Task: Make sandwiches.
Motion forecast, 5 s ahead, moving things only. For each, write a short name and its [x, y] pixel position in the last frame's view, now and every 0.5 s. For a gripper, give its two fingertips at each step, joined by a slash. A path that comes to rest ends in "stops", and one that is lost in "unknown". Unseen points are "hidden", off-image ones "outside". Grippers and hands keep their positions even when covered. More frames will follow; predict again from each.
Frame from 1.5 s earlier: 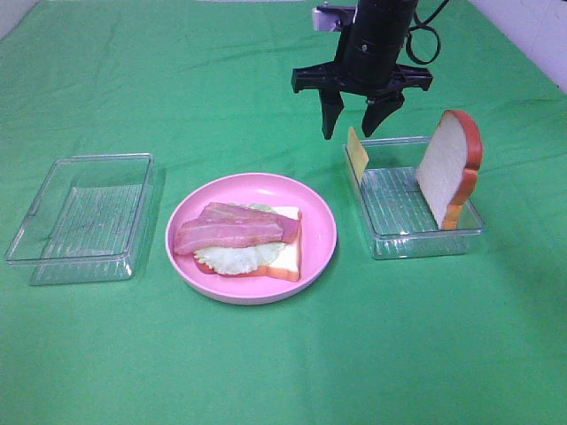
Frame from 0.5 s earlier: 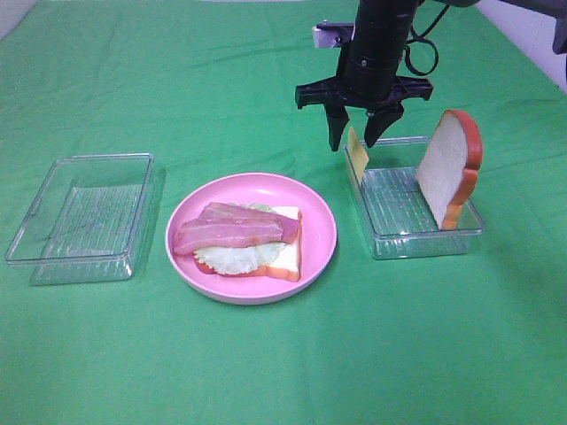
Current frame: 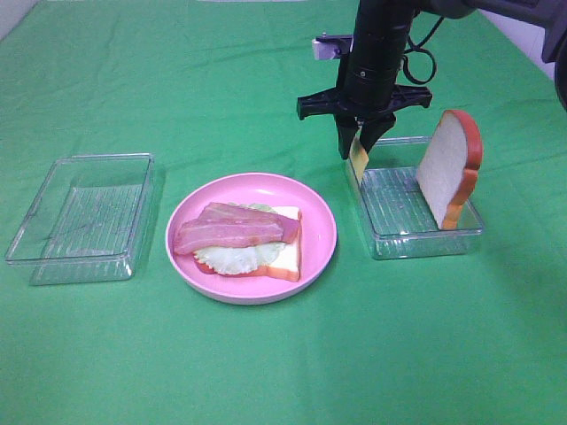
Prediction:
yellow cheese slice: [358, 160] [318, 166] [278, 171] [237, 182] [230, 221] [245, 229] [251, 231] stops
black robot gripper: [346, 158]/[364, 153] [309, 160]/[323, 157] [272, 161]/[282, 161] [235, 168]/[240, 170] [237, 207]/[242, 208] [245, 208]/[280, 205] [284, 153]/[340, 141] [362, 80]/[428, 70] [418, 94]/[488, 92] [435, 132]/[492, 129] [443, 154]/[478, 147]

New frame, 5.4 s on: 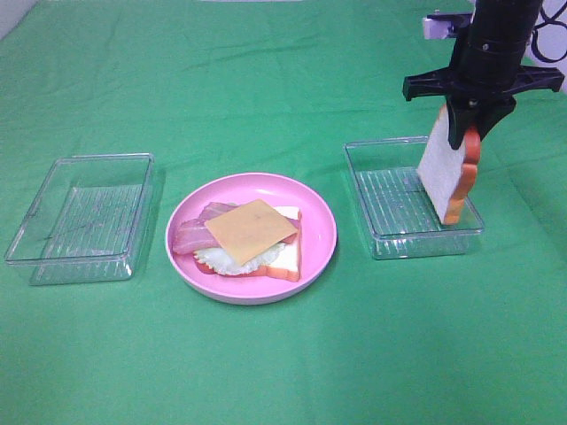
white bread slice: [449, 164] [390, 118] [298, 142] [220, 171] [215, 200] [220, 225] [227, 229] stops
black robot gripper: [455, 149]/[478, 141] [405, 99]/[430, 95] [319, 127]/[342, 133] [246, 160]/[267, 173] [237, 183]/[262, 202] [238, 199]/[276, 228] [283, 219]/[338, 235] [389, 182]/[460, 177] [509, 209]/[565, 202] outside outside

